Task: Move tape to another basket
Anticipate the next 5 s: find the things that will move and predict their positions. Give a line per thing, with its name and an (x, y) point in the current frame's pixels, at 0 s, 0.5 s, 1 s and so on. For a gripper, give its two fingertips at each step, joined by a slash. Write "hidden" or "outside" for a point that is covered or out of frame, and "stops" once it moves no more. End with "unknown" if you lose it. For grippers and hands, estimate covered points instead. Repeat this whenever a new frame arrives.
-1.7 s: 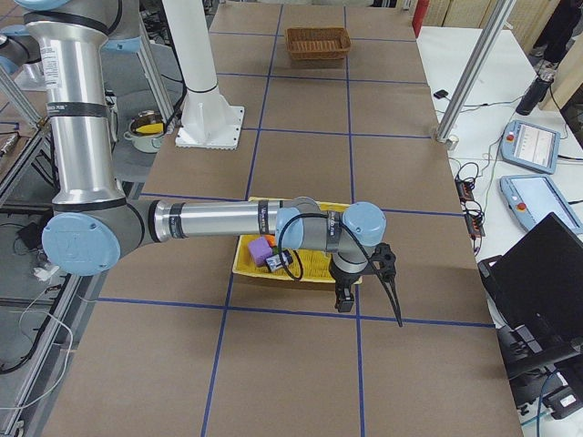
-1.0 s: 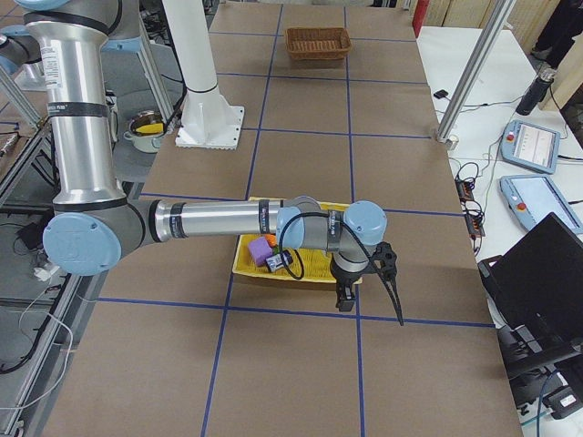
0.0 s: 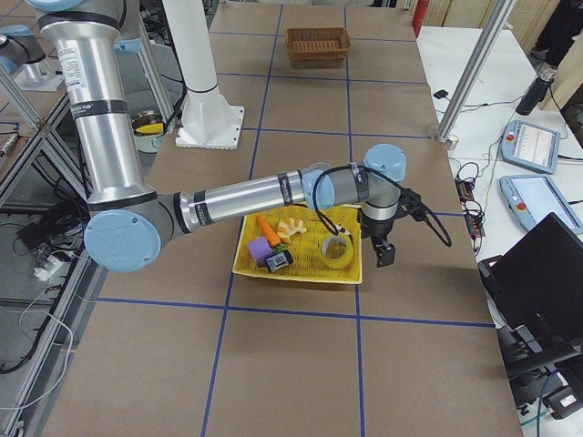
yellow tape roll: (336, 251) (336, 251) (336, 251) (336, 251) (336, 251) (337, 248) (338, 244) (339, 240) hidden hidden (342, 109)
robot's left gripper: outside outside outside outside outside outside outside outside outside outside outside/(339, 0)
robot's right gripper: (364, 238)/(380, 263) (355, 234)/(374, 255) (348, 237)/(366, 258) (340, 244)/(358, 264) (334, 247)/(351, 267) (332, 249)/(348, 268) (334, 253)/(344, 264) (339, 249)/(343, 253) (343, 229)/(347, 234) (353, 179)/(356, 185) (346, 121)/(348, 127)

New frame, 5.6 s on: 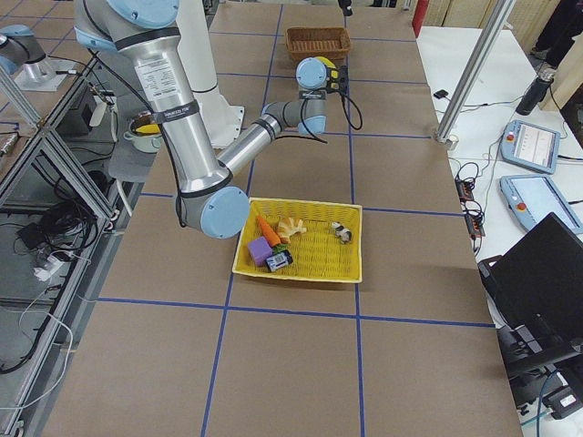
yellow tape roll: (322, 72) (308, 61) (293, 50) (286, 41) (281, 32) (278, 26) stops
robot's left gripper: (345, 16)/(349, 15) (334, 27)/(343, 19) (320, 30)/(327, 17) (300, 25)/(306, 3) (289, 22)/outside (287, 21)/outside (285, 22)/outside (280, 23)/(286, 0) (276, 21)/(281, 4) (275, 19)/(279, 3) (276, 15)/(278, 9)
robot's right gripper: (319, 86)/(319, 92) (300, 69)/(300, 75) (288, 59)/(288, 65) (281, 54)/(280, 60) (277, 42)/(277, 48) (275, 38)/(275, 44) (275, 39)/(275, 45) (275, 39)/(275, 45) (276, 39)/(275, 45) (276, 39)/(275, 46) (277, 34)/(275, 49)

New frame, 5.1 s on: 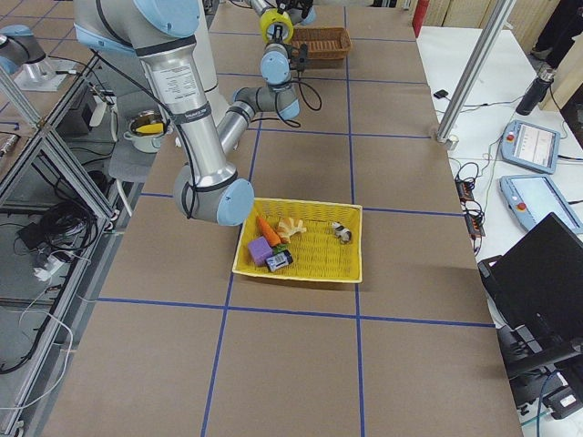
yellow tape roll: (276, 26) (276, 27) (294, 25) (316, 23) (337, 20) (337, 17) (337, 14) (330, 20) (321, 31) (317, 39) (319, 43)
robot's left gripper: (276, 16)/(278, 9) (276, 17)/(277, 11) (300, 23)/(301, 17) (329, 25)/(330, 22) (335, 20)/(336, 19) (333, 18)/(333, 17) (335, 16)/(334, 17) (323, 26)/(322, 27) (315, 35)/(314, 36) (317, 33)/(313, 38) (321, 18)/(316, 27)
robot's right gripper: (277, 32)/(275, 51) (282, 31)/(279, 57) (307, 58)/(305, 85) (345, 104)/(344, 131) (372, 146)/(375, 173) (393, 180)/(403, 205) (391, 212)/(407, 236) (368, 217)/(383, 241) (358, 213)/(371, 237) (358, 216)/(370, 240) (349, 236)/(362, 261)

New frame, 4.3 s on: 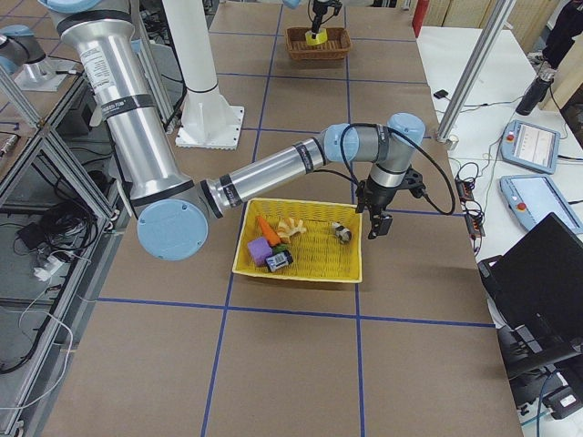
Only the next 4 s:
robot's left gripper: (314, 36)/(312, 38) (319, 26)/(314, 34) (323, 4)/(319, 12) outside outside outside outside stops
robot's right gripper: (358, 213)/(370, 237) (353, 228)/(366, 252) (342, 244)/(354, 269) (336, 255)/(345, 282) (326, 262)/(331, 293) stops

